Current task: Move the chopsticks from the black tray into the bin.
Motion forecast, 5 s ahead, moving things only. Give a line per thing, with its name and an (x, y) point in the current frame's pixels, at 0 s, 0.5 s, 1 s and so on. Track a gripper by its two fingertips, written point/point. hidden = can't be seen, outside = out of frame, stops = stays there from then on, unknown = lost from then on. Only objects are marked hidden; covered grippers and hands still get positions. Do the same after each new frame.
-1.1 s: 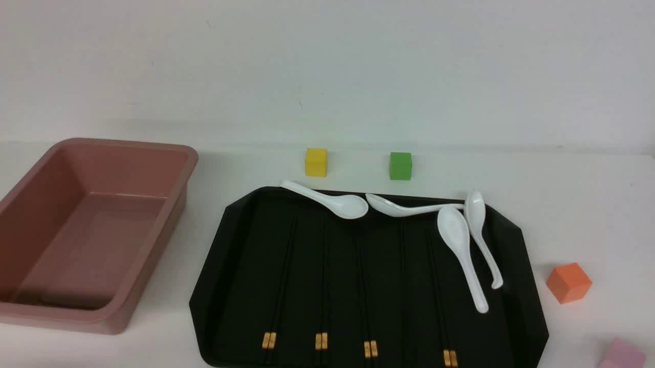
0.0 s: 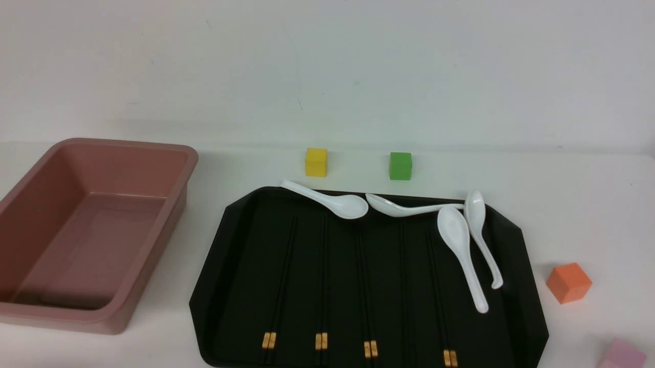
black chopsticks with gold bands: (280, 290) (280, 290) (280, 290) (280, 290) (280, 290) (280, 290) (280, 290) (276, 275) (114, 171) (74, 223) (87, 252)
robot's left gripper: outside outside (57, 366)/(46, 350) outside (176, 334)/(177, 333) (249, 316)/(276, 316) (259, 315)/(290, 315) (267, 303)/(278, 303) (75, 170)/(89, 168) (59, 236)/(73, 232) (33, 204)/(43, 202)

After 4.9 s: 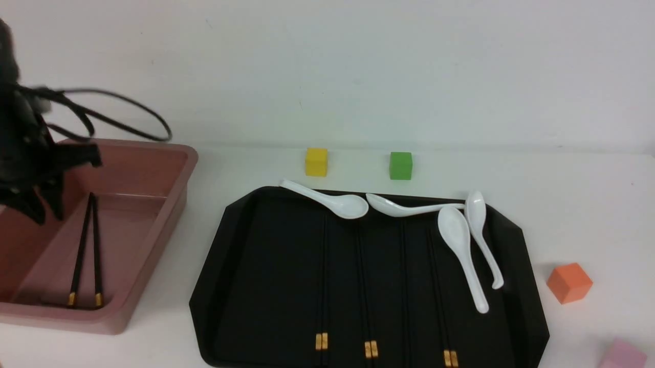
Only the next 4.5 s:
robot's left gripper: (35, 213)/(50, 209) (31, 206)/(31, 206) outside outside outside outside outside stops

